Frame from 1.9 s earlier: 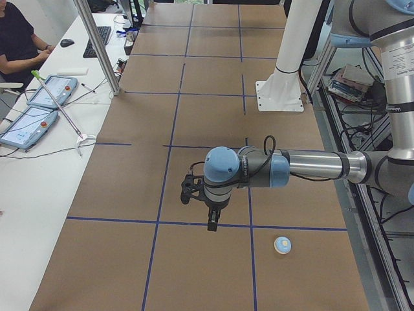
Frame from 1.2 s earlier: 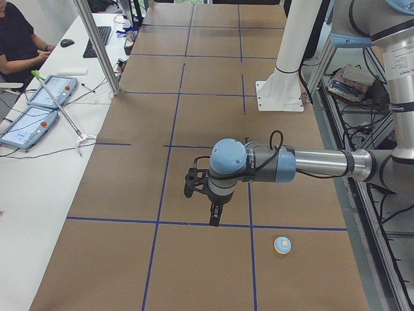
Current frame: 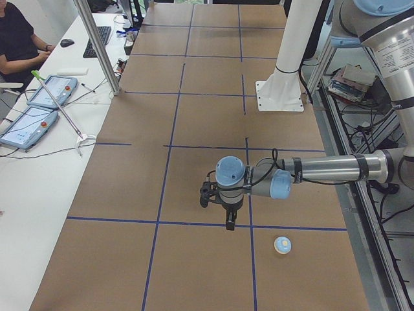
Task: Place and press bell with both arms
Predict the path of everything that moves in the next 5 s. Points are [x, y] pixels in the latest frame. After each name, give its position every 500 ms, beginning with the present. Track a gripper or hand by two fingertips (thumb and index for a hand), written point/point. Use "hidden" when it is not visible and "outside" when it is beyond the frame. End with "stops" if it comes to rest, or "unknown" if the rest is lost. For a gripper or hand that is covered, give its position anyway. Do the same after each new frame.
small blue bell: [283, 245] [283, 245] [283, 245] [283, 245] [283, 245] [283, 245] [283, 245] [283, 245] [282, 244] [278, 231] [274, 218]
human hand on the left: [49, 52]/[51, 54] [49, 52]/[51, 54] [49, 52]/[51, 54] [49, 52]/[51, 54] [49, 52]/[51, 54] [49, 52]/[51, 54] [49, 52]/[51, 54] [49, 52]/[51, 54] [49, 52]/[51, 54] [43, 62]/[44, 65] [38, 71]/[39, 74]
robot's left gripper: [230, 225]/[233, 203] [246, 239]/[247, 217] [268, 248]/[267, 226] [278, 259]/[277, 236] [281, 258]/[282, 235] [278, 250]/[280, 229] [279, 252]/[281, 231] [283, 256]/[284, 235] [283, 255]/[284, 236] [281, 246]/[282, 231] [263, 196]/[263, 183]

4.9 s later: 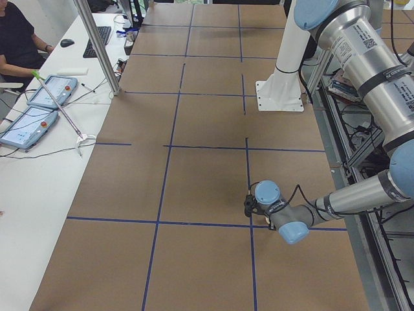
small blue bell: [274, 218] hidden hidden hidden [193, 89] [195, 91] stops
robot's left gripper: [265, 201]/[266, 188] [238, 160]/[239, 147] [204, 118]/[204, 107] [196, 96]/[196, 88] [194, 94]/[194, 87] [196, 95]/[196, 88] [195, 94]/[195, 85] [189, 88]/[189, 77] [188, 102]/[188, 88] [186, 130]/[189, 114] [191, 143]/[195, 127]
robot's right gripper: [218, 3]/outside [218, 2]/outside [218, 3]/outside [218, 3]/outside [218, 3]/outside [218, 3]/outside [218, 3]/outside [211, 5]/[209, 1] [197, 21]/[197, 17] [194, 48]/[196, 43] [192, 69]/[193, 67]

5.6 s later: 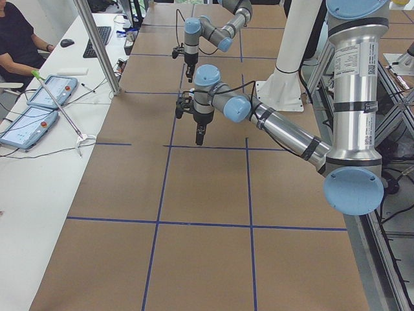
robot's left gripper: [200, 145]/[203, 129] [202, 144]/[205, 128] [202, 143]/[205, 127] [202, 142]/[206, 126] [202, 141]/[206, 125] [203, 140]/[206, 124] [204, 140]/[207, 123] [204, 140]/[207, 124] [207, 148]/[211, 131] [207, 162]/[213, 145] [207, 192]/[215, 172]
robot's right gripper: [190, 84]/[190, 84] [191, 88]/[191, 88] [192, 90]/[192, 90] [193, 90]/[193, 90] [193, 91]/[193, 91] [194, 91]/[194, 91] [192, 83]/[192, 83] [192, 54]/[192, 54] [193, 27]/[193, 27] [200, 11]/[200, 11] [207, 1]/outside

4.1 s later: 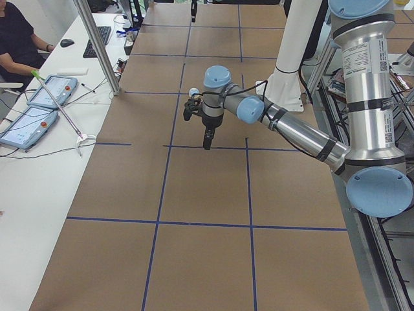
robot's left gripper: [207, 150]/[212, 134] [207, 168]/[214, 150] [208, 198]/[216, 178] [216, 205]/[221, 183] [222, 206]/[227, 183] [222, 208]/[227, 186] [223, 209]/[227, 187] [223, 212]/[228, 189] [224, 213]/[228, 190] [222, 213]/[226, 190] [220, 211]/[225, 188]
robot's right gripper: [194, 23]/[194, 23] [202, 8]/[202, 8] [207, 0]/outside outside stops

